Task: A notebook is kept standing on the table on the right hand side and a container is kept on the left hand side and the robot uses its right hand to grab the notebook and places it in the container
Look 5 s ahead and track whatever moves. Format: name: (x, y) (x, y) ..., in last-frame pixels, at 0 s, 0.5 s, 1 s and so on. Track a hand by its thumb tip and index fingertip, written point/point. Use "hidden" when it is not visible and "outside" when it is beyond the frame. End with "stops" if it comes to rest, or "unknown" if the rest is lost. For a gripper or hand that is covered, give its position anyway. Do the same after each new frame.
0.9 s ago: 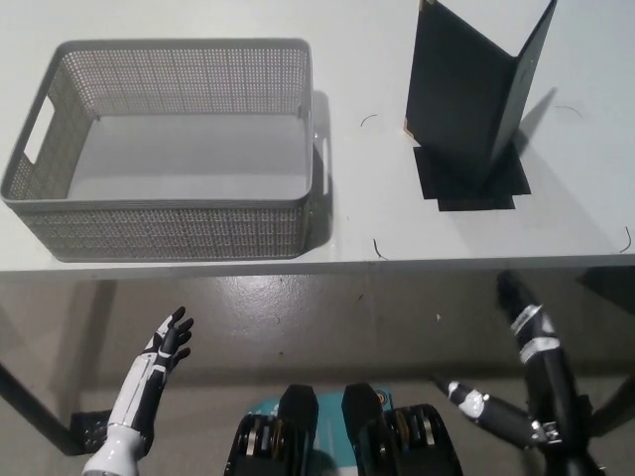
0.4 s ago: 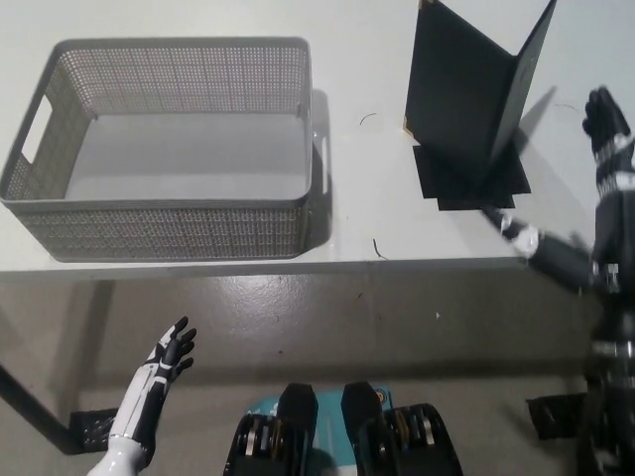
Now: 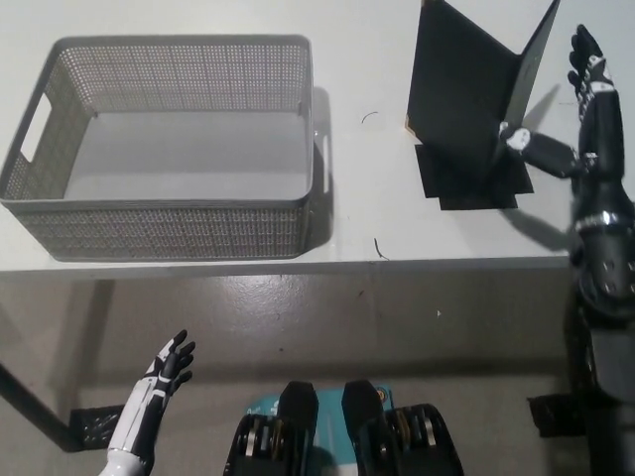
black notebook: (476, 91) (469, 90) (471, 85) (474, 75) (446, 18) (274, 33) (177, 93) (164, 172) (171, 205) (175, 195) (174, 193)
left robot hand: (174, 353)/(186, 331) (175, 355)/(186, 333) (177, 355)/(190, 332) (178, 357)/(190, 335) (177, 361)/(190, 339) (178, 363)/(191, 339) (180, 363)/(193, 339) (182, 364)/(195, 340) (182, 366)/(195, 342) (182, 367)/(195, 344) (183, 362)/(195, 339)
right robot hand: (492, 130)/(580, 26) (449, 107)/(526, 42) (454, 90)/(511, 65) (467, 63)/(501, 55) outside (201, 0)/(243, 0) (152, 39)/(206, 0) (158, 52)/(226, 0) (268, 9)/(339, 0) (391, 151)/(467, 50) (441, 351)/(511, 245)

